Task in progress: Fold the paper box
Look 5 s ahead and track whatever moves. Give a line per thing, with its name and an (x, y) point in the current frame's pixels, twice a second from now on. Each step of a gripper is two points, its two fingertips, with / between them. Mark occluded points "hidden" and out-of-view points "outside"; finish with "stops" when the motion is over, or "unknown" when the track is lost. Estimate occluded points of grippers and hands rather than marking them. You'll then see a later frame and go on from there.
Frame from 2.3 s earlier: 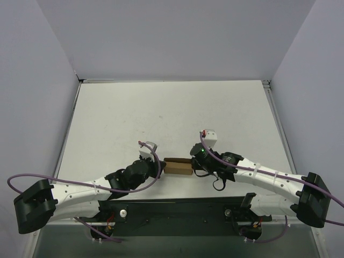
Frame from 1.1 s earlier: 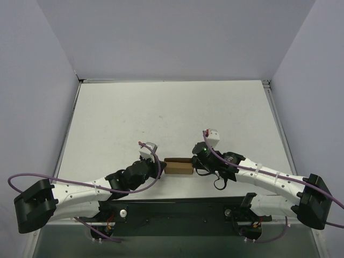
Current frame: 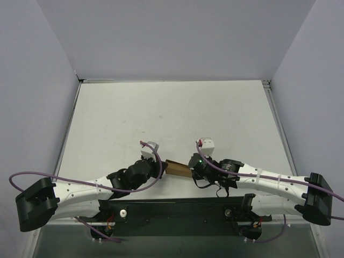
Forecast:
robot's left gripper: (166, 164)/(167, 164) (168, 166)/(169, 166) (168, 167)/(169, 167) (168, 166)/(169, 167) (168, 167)/(169, 167) (166, 167)/(168, 168) (158, 163)/(165, 167) (152, 156)/(160, 159) (167, 148)/(176, 151) (170, 152)/(177, 154) (171, 153)/(176, 154)
robot's right gripper: (192, 171)/(194, 171) (195, 180)/(199, 180) (187, 177)/(204, 164) (180, 183)/(191, 165) (183, 175)/(189, 166) (183, 174)/(187, 168) (184, 171)/(188, 166) stops

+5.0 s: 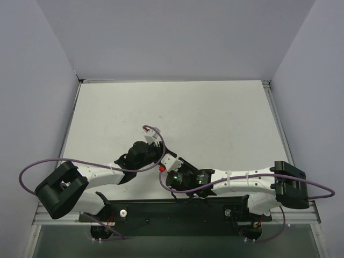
robot's right gripper: (184, 171)/(188, 165) (184, 172)/(189, 165) (184, 170)/(188, 165) (183, 169)/(188, 164) (184, 173)/(195, 163) (190, 165)/(201, 164) (194, 171)/(201, 172) (194, 172)/(198, 173) (195, 175)/(197, 175) (195, 169)/(202, 170) (196, 172)/(202, 174)

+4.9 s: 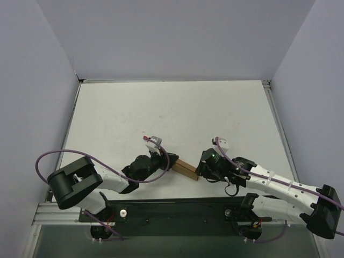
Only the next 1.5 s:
robot's left gripper: (176, 156)/(178, 157) (176, 156)/(178, 157) (168, 159)/(178, 163) (148, 145)/(160, 147)
robot's right gripper: (196, 171)/(203, 173) (195, 175)/(200, 176) (193, 176)/(201, 177) (190, 160)/(207, 161)

